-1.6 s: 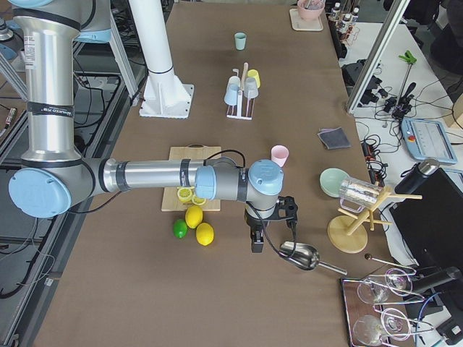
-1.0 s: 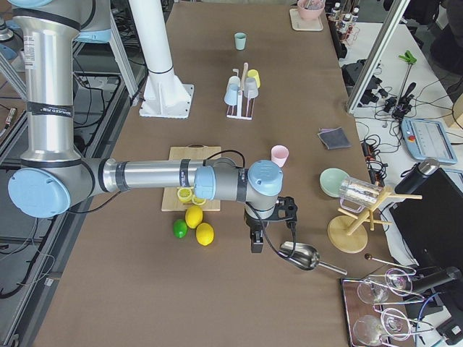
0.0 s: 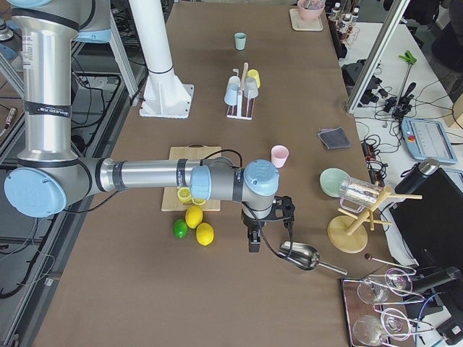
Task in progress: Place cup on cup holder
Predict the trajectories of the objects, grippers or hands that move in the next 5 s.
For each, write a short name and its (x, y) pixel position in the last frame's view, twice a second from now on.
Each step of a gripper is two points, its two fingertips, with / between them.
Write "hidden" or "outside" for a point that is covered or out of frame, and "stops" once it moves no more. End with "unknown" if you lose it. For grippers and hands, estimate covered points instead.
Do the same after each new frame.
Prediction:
robot's left gripper: outside/(248, 2) outside/(250, 1) outside outside outside outside outside outside outside outside outside/(274, 1)
robot's right gripper: (251, 222)/(252, 247) (252, 221)/(253, 247) (252, 221)/(253, 246) (249, 219)/(250, 244) (245, 218)/(246, 243) (246, 215)/(248, 240) (252, 206)/(255, 229) (268, 178)/(271, 198) (274, 152)/(278, 169) (289, 141)/(293, 156) (298, 133)/(302, 148)

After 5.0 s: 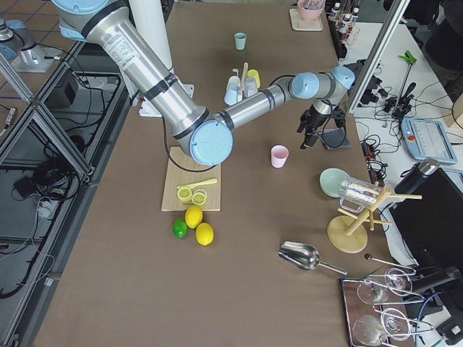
robot's left gripper: outside (286, 2)/(284, 11) (284, 15)/(281, 23) (275, 28)/(272, 37) (270, 32)/(267, 41) (264, 38)/(260, 47) (258, 37)/(254, 46) (253, 37)/(247, 45) (249, 35)/(242, 42) (249, 33)/(240, 39) (248, 34)/(239, 39)
robot's right gripper: (298, 133)/(301, 148) (295, 135)/(299, 150) (294, 141)/(299, 156) (295, 147)/(301, 162) (293, 148)/(299, 163) (288, 151)/(294, 165) (284, 154)/(290, 167) (282, 154)/(289, 167) (279, 153)/(285, 167) (276, 155)/(283, 170) (276, 155)/(282, 169)

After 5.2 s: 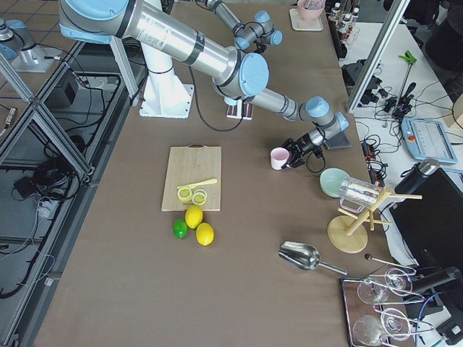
pink cup: (279, 158) (293, 142) (307, 120) (317, 91) (315, 81) (310, 73) (305, 66) (298, 63) (292, 66) (285, 69) (274, 66)
robot's right gripper: (276, 157)/(281, 167) (284, 147)/(289, 157) (304, 120)/(310, 130) (316, 90)/(324, 99) (319, 80)/(327, 89) (314, 68)/(323, 78) (303, 56)/(313, 65) (299, 50)/(310, 58) (297, 46)/(308, 54) (283, 60)/(293, 68) (272, 58)/(282, 66)

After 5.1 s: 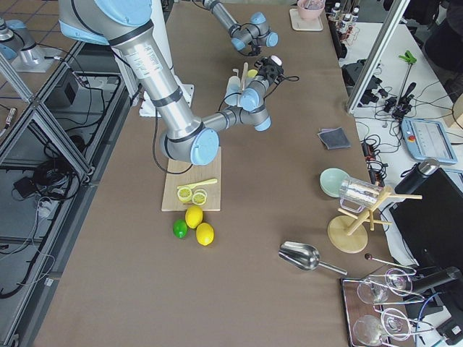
pink cup: (272, 66) (266, 70) (262, 73) (261, 75) (259, 77) (256, 79) (255, 80) (254, 80) (253, 80) (252, 85) (251, 91)
mint green cup: hidden (265, 32) (270, 28) (278, 23) (286, 17) (272, 20) (259, 28) (248, 38) (241, 47) (240, 51) (239, 55)
robot's left gripper: (242, 38)/(235, 40) (258, 34)/(251, 37) (281, 25)/(273, 29) (296, 21)/(287, 27) (291, 19)/(281, 25) (278, 19)/(268, 26) (260, 29)/(249, 35) (249, 40)/(237, 44) (247, 51)/(235, 54) (244, 60)/(233, 62) (243, 62)/(231, 64)
robot's right gripper: (270, 58)/(280, 66) (260, 65)/(269, 73) (258, 67)/(267, 75) (259, 66)/(269, 73) (257, 69)/(268, 76) (255, 71)/(266, 78) (251, 73)/(262, 79) (251, 72)/(262, 79) (251, 73)/(261, 79) (250, 73)/(263, 80) (251, 71)/(267, 80)

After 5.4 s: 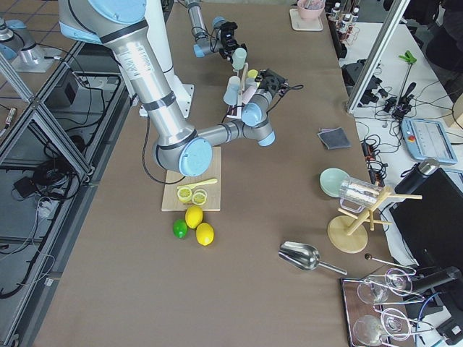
mint green cup: (239, 59) (239, 60) (237, 66) (235, 76) stops
robot's left gripper: (245, 62)/(233, 64) (246, 62)/(233, 65) (245, 63)/(233, 66) (246, 63)/(231, 66) (258, 51)/(243, 56) (283, 33)/(271, 42) (296, 14)/(290, 23) outside/(287, 2) outside outside outside
robot's right gripper: (268, 69)/(284, 79) (297, 75)/(311, 87) (300, 90)/(311, 104) (290, 112)/(297, 126) (285, 139)/(293, 151) (289, 158)/(299, 173) (280, 186)/(287, 207) (254, 207)/(254, 233) (252, 214)/(251, 240) stops

